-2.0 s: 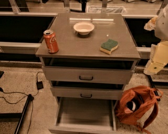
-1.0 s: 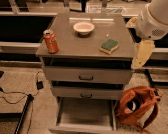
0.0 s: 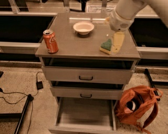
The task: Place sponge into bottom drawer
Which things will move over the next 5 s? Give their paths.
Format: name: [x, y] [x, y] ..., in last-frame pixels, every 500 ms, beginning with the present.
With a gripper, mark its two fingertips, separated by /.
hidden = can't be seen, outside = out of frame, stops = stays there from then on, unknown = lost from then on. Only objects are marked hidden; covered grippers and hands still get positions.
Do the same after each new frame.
green and yellow sponge: [109, 46] [109, 46] [109, 46] [109, 46] [109, 46] [109, 46] [109, 46] [109, 46] [108, 43] [111, 47] [111, 51]
robot gripper with yellow fingers: [112, 54]/[105, 21] [109, 51]/[105, 25] [106, 51]/[106, 29] [106, 52]/[109, 31] [106, 52]/[110, 34] [105, 53]/[110, 36] [105, 53]/[110, 39] [106, 53]/[108, 39] [108, 51]/[108, 36] [112, 58]/[108, 38] [112, 63]/[107, 42]

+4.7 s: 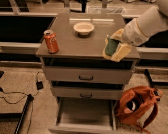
green and yellow sponge: [112, 48] [110, 53] [107, 65] [104, 79] [103, 87] [99, 95] [96, 104] [94, 108] [93, 106] [90, 109] [89, 111]
robot gripper with yellow fingers: [113, 60]/[108, 39] [111, 64]/[107, 43] [108, 77]/[104, 55] [106, 90]/[102, 69] [105, 97]/[100, 77] [101, 104]/[96, 85] [97, 114]/[93, 95] [95, 117]/[92, 99] [93, 114]/[91, 98] [90, 118]/[88, 102] [88, 119]/[87, 104]

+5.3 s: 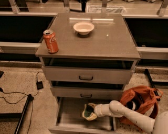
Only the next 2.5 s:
green and yellow sponge: [88, 111] [87, 113] [86, 114] stops
robot gripper with yellow fingers: [88, 119]/[87, 104] [87, 121]/[87, 107] [86, 122]/[87, 108] [85, 123]/[87, 109] [85, 124]/[89, 107] [85, 125]/[90, 106]

